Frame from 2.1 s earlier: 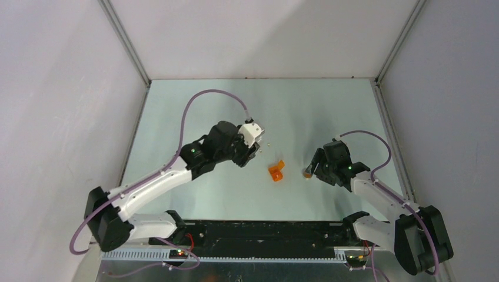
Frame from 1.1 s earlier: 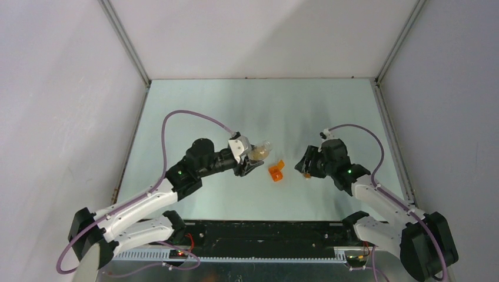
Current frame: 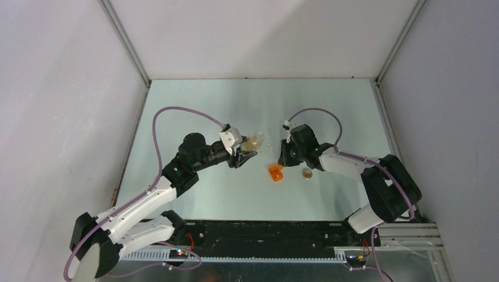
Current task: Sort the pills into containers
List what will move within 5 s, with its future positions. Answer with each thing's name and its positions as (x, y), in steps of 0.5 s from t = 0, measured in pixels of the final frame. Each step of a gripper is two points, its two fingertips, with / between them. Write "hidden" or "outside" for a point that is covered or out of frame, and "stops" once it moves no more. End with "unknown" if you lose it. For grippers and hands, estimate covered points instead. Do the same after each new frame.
clear pill bottle: (252, 143) (250, 143) (249, 144) (248, 144) (248, 145) (248, 146) (249, 149) (250, 155) (250, 160) stops
small round bottle cap: (307, 174) (307, 174) (307, 174) (307, 174) (307, 173) (306, 173) (287, 153) (267, 152) (260, 154) (260, 157) (258, 159)
robot's left gripper: (251, 140)/(257, 151) (249, 141)/(255, 152) (248, 141)/(254, 151) (246, 142)/(252, 152) (246, 143)/(252, 153) (247, 145)/(252, 155) (247, 148)/(251, 159) (248, 153)/(251, 165) (249, 158)/(251, 170) stops
robot's right gripper: (279, 162)/(281, 162) (276, 164)/(276, 164) (268, 166)/(281, 158) (298, 153)/(314, 156) (302, 173)/(316, 174) (302, 172)/(311, 173) (288, 146)/(295, 144) (262, 154)/(266, 150) (256, 155)/(259, 150) (257, 158)/(262, 153) (255, 161)/(259, 156)

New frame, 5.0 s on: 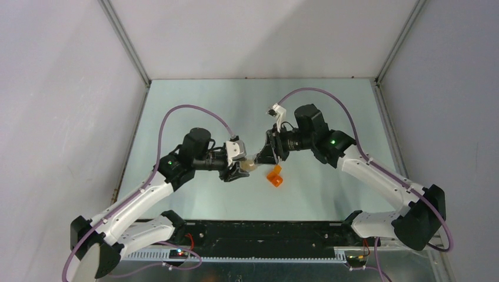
clear pill bottle: (249, 164) (248, 167) (247, 165) (248, 161) (251, 160) (253, 160) (255, 162) (257, 164) stops
small round bottle cap: (258, 159) (256, 162) (254, 160) (254, 155) (259, 153) (260, 154) (263, 157) (267, 159) (266, 164) stops
robot's left gripper: (247, 162)/(249, 174) (246, 166)/(247, 177) (244, 162)/(247, 174) (245, 158)/(250, 169) (254, 159)/(257, 171) (252, 154)/(256, 165) (254, 152)/(258, 164) (259, 160)/(260, 173) (258, 165)/(258, 177) stops
robot's right gripper: (255, 161)/(259, 156) (253, 165)/(257, 161) (250, 160)/(256, 158) (249, 154)/(255, 152) (258, 156)/(262, 151) (255, 148)/(262, 147) (264, 139)/(280, 136) (269, 168)/(275, 153) (260, 159)/(267, 150) (259, 157)/(270, 146) (264, 165)/(268, 159)

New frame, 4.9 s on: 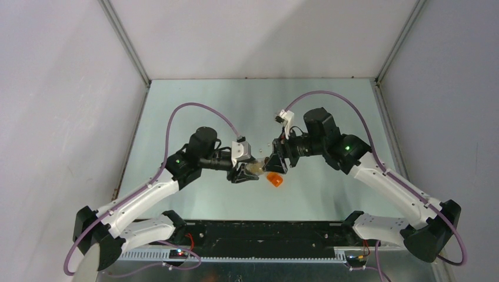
robot's right gripper: (263, 168)/(270, 157) (253, 157)/(266, 157) (265, 156)/(279, 145) (266, 172)/(274, 155) (266, 167)/(273, 157) (259, 163)/(264, 159) (254, 154)/(268, 153) (257, 159)/(271, 153) (262, 163)/(270, 154) (262, 163)/(270, 155) (259, 162)/(265, 157)

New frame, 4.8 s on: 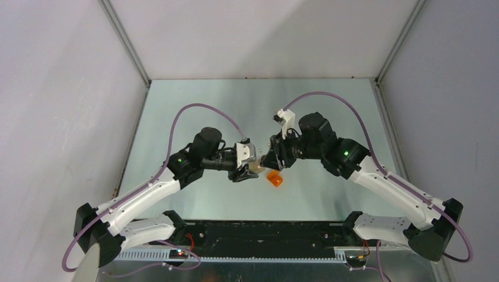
clear pill bottle: (258, 165) (257, 162) (255, 159) (281, 159) (314, 159) (318, 161) stops
small round bottle cap: (264, 161) hidden hidden hidden hidden hidden hidden (322, 156) stops
robot's left gripper: (257, 163)/(259, 175) (253, 159)/(255, 171) (252, 155)/(255, 167) (246, 139)/(257, 162) (224, 129)/(244, 143) (222, 128)/(244, 140) (222, 129)/(243, 141) (220, 129)/(241, 139) (217, 127)/(239, 136) (216, 129)/(238, 138) (210, 129)/(232, 130)
robot's right gripper: (261, 163)/(267, 158) (258, 154)/(265, 153) (250, 155)/(264, 153) (259, 152)/(270, 151) (315, 152)/(327, 155) (315, 155)/(329, 159) (309, 148)/(328, 150) (277, 176)/(293, 168) (271, 188)/(284, 179) (271, 186)/(281, 178) (272, 183)/(279, 177)

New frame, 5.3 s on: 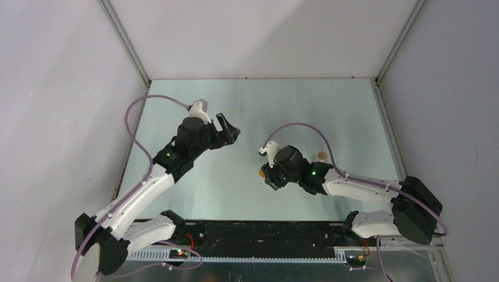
orange pill box: (265, 174) (262, 170) (259, 168) (259, 165) (260, 163) (261, 161) (263, 158) (266, 155) (268, 151) (269, 147) (270, 147)
robot's left gripper: (221, 135)/(239, 131) (244, 152)/(257, 142) (254, 158)/(264, 148) (257, 155)/(266, 149) (257, 154)/(266, 147) (257, 147)/(266, 139) (255, 152)/(264, 147) (257, 148)/(265, 145) (259, 148)/(267, 144) stops
robot's right gripper: (266, 181)/(273, 174) (259, 176)/(264, 168) (259, 177)/(265, 168) (263, 171)/(270, 163) (264, 171)/(270, 163) (262, 174)/(266, 165) (262, 172)/(266, 163) (267, 163)/(272, 156) (267, 157)/(274, 151) stops

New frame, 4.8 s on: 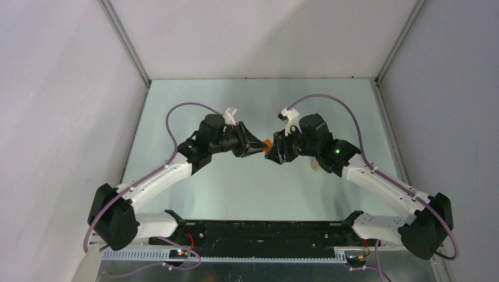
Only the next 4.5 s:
orange pill box: (269, 147) (271, 146) (277, 156) (277, 162) stops
robot's left gripper: (264, 148)/(267, 146) (254, 152)/(266, 142) (223, 147)/(240, 139) (203, 142)/(222, 135) (198, 142)/(218, 137) (196, 139)/(216, 135) (226, 156)/(242, 151) (248, 160)/(260, 155) (263, 159)/(271, 156) (265, 169)/(271, 167)
robot's right gripper: (266, 155)/(273, 151) (269, 155)/(276, 150) (278, 163)/(286, 160) (275, 166)/(283, 164) (277, 165)/(294, 161) (288, 153)/(302, 151) (277, 164)/(286, 164) (278, 164)/(285, 165) (277, 164)/(282, 164) (277, 163)/(280, 164)

